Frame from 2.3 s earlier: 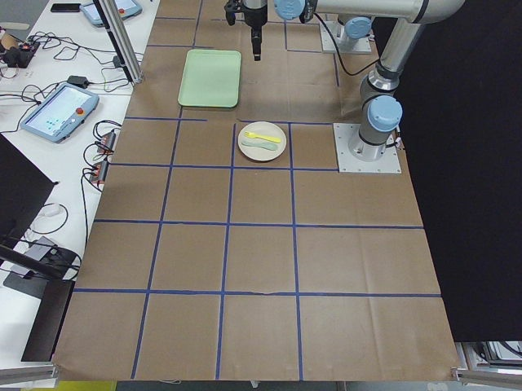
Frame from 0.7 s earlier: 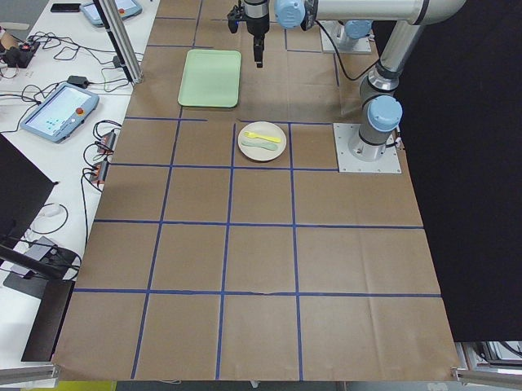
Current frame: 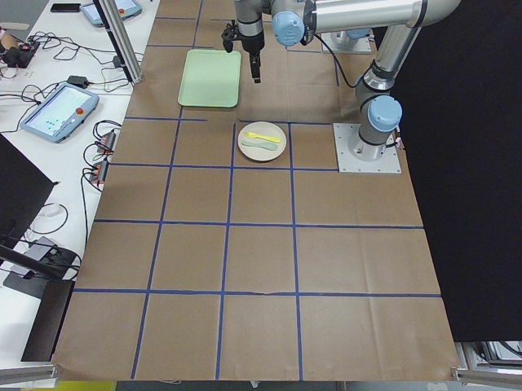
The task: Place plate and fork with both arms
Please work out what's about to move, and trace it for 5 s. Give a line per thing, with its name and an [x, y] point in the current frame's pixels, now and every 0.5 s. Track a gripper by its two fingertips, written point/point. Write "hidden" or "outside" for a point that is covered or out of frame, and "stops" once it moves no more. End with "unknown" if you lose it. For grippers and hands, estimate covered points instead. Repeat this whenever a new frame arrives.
robot's left gripper: [258, 83]/[257, 66] [248, 109]/[249, 90] [255, 133]/[256, 113] [256, 154]/[257, 133] [263, 163]/[263, 142] [268, 164]/[265, 143] [267, 166]/[265, 147] [267, 166]/[265, 149] [266, 167]/[263, 152] [265, 162]/[264, 157] [264, 160]/[264, 158]

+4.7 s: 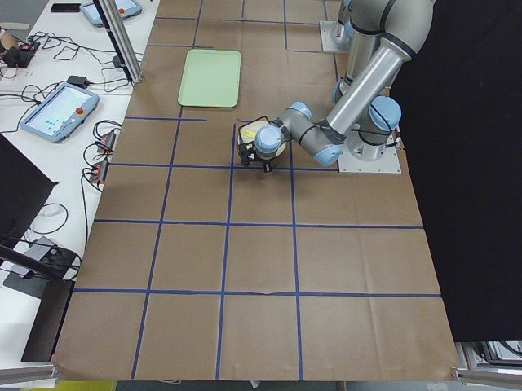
round white plate: [262, 141] [257, 137] [250, 128] [240, 107] hidden hidden hidden hidden hidden [204, 76] [204, 76]
yellow plastic fork: [263, 137] [257, 133] [251, 125] [241, 104] hidden hidden hidden hidden hidden [206, 73] [206, 73]
robot's left gripper: [265, 160]/[264, 158] [263, 159]/[263, 158] [256, 149]/[256, 148] [243, 127]/[243, 127] [228, 104]/[228, 103] [213, 91]/[213, 90] [203, 90]/[203, 89] [203, 91]/[203, 89] [203, 89]/[204, 81] [215, 75]/[216, 57] [242, 55]/[244, 38]

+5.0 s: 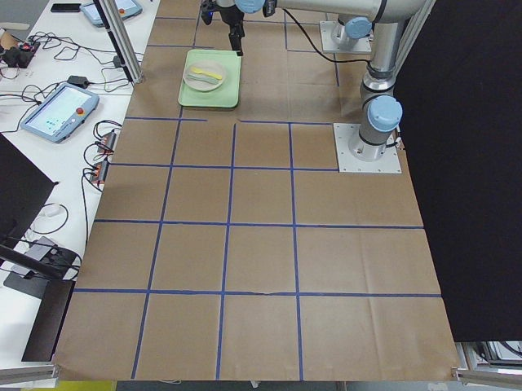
robot's left gripper: [241, 56]/[242, 39] [266, 49]/[267, 32] [270, 49]/[270, 33] [263, 56]/[264, 41] stops
robot's right gripper: outside [237, 3]/outside [219, 28]/[223, 17] [212, 54]/[217, 42] [207, 66]/[212, 55] [205, 69]/[209, 61] [205, 72]/[209, 65] [205, 74]/[208, 69] stops

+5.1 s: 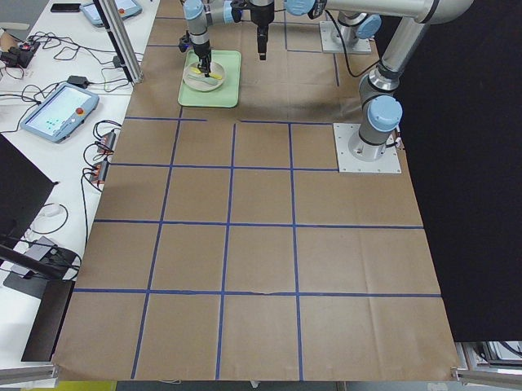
yellow plastic fork: [206, 73] [205, 73] [204, 72] [203, 66] [206, 59] [210, 51] [212, 50] [213, 54] stops
robot's right gripper: [207, 77]/[209, 72] [208, 76]/[209, 74] [206, 75]/[207, 72] [205, 69]/[206, 67] [205, 60]/[206, 58] [210, 50]/[211, 48] [214, 55]/[214, 53] [214, 57]/[215, 55] [212, 57]/[215, 48] [217, 39]/[219, 28] [232, 6]/outside

